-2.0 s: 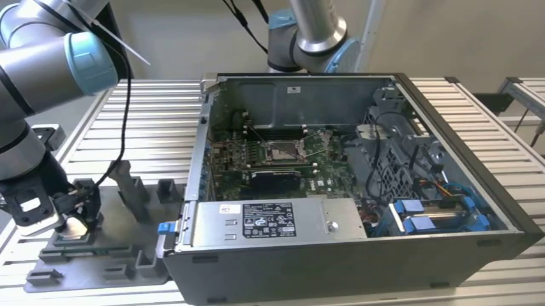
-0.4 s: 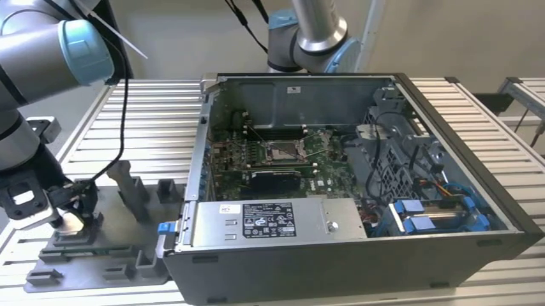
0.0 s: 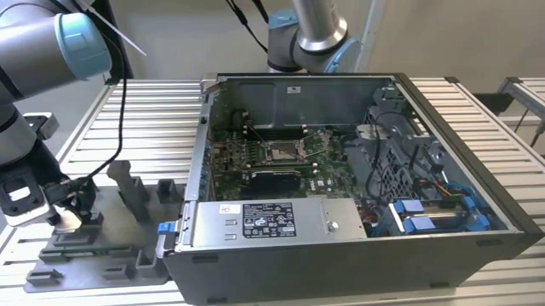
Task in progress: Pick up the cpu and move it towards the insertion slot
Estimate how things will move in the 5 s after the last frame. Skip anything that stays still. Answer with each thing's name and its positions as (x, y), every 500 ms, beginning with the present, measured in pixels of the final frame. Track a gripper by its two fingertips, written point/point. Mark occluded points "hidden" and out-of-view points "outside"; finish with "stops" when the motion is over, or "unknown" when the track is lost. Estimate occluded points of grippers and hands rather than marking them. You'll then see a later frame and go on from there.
square metallic CPU chip: (66, 222) (63, 218) (60, 215) (56, 211) (52, 205) (47, 200) (43, 195) (40, 191) (36, 187) (33, 184) (28, 179)
gripper: (77, 220)/(77, 220) (73, 216)/(73, 216) (70, 212)/(70, 212) (66, 207)/(66, 207) (62, 202)/(62, 202) (58, 197)/(58, 197) (54, 192)/(54, 192) (50, 188)/(50, 188) (47, 184)/(47, 184) (44, 180)/(44, 180) (41, 177)/(41, 177)

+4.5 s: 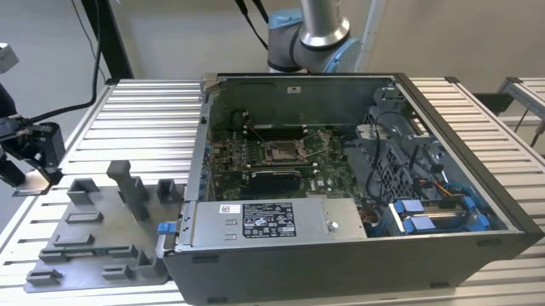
square metallic CPU chip: (33, 184) (28, 179) (23, 175) (18, 169) (14, 162) (9, 156) (4, 150) (1, 144) (0, 141) (1, 140) (7, 140)
gripper: (44, 180)/(44, 180) (41, 177)/(41, 177) (37, 172)/(37, 172) (33, 167)/(33, 167) (28, 161)/(28, 161) (23, 155)/(23, 155) (17, 148)/(17, 148) (10, 139)/(10, 139) (9, 138)/(9, 138) (12, 138)/(12, 138) (20, 137)/(20, 137)

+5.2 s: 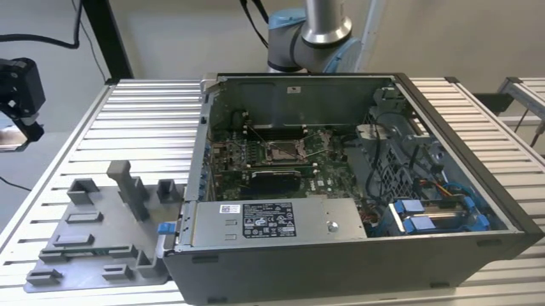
square metallic CPU chip: (9, 139) (14, 139) (20, 139) (25, 139) (30, 139) (41, 138) (53, 138) (65, 137) (77, 137) (90, 136) (99, 136)
gripper: (22, 137)/(22, 137) (26, 137)/(26, 137) (31, 137)/(31, 137) (37, 136)/(37, 136) (43, 136)/(43, 136) (51, 136)/(51, 136) (63, 135)/(63, 135) (76, 135)/(76, 135) (88, 135)/(88, 135) (100, 134)/(100, 134) (110, 134)/(110, 134)

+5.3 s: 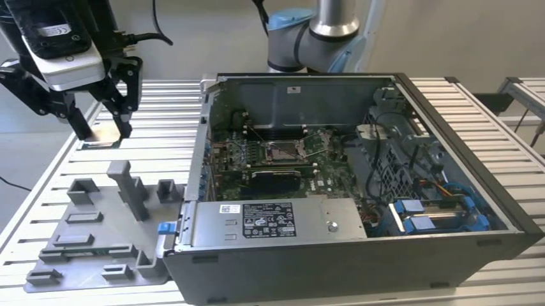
square metallic CPU chip: (103, 136) (112, 135) (120, 135) (127, 135) (134, 134) (142, 134) (150, 133) (158, 133) (165, 133) (172, 133) (186, 132)
gripper: (115, 134)/(115, 134) (123, 134)/(123, 134) (130, 133)/(130, 133) (137, 133)/(137, 133) (144, 133)/(144, 133) (151, 133)/(151, 133) (158, 133)/(158, 133) (166, 132)/(166, 132) (173, 132)/(173, 132) (181, 132)/(181, 132) (195, 132)/(195, 132)

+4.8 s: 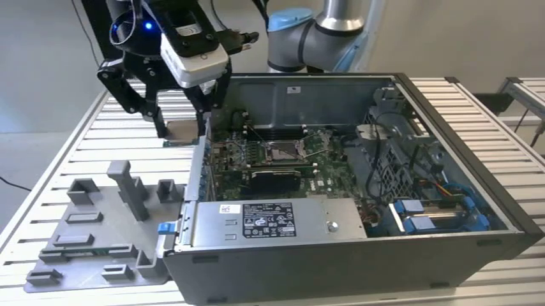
square metallic CPU chip: (181, 133) (194, 132) (205, 132) (213, 131) (219, 130) (224, 130) (230, 129) (238, 129) (244, 128) (249, 128) (255, 128)
gripper: (189, 132)/(189, 132) (204, 131)/(204, 131) (211, 131)/(211, 131) (218, 130)/(218, 130) (224, 130)/(224, 130) (229, 129)/(229, 129) (235, 129)/(235, 129) (242, 129)/(242, 129) (248, 128)/(248, 128) (253, 128)/(253, 128) (258, 128)/(258, 128)

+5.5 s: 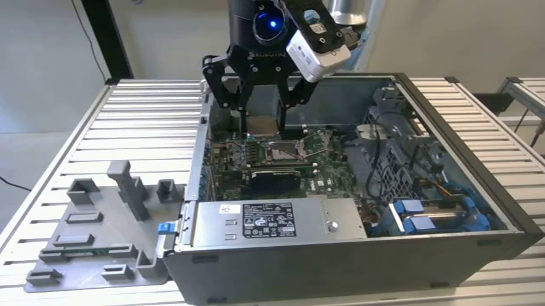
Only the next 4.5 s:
square metallic CPU chip: (262, 128) (268, 126) (275, 124) (281, 122) (282, 122) (283, 122) (284, 122) (284, 122) (284, 119) (284, 116)
gripper: (265, 127)/(265, 127) (272, 125)/(272, 125) (279, 122)/(279, 122) (284, 121)/(284, 121) (286, 121)/(286, 121) (286, 121)/(286, 121) (287, 121)/(287, 121) (287, 121)/(287, 121) (287, 120)/(287, 120) (286, 117)/(286, 117)

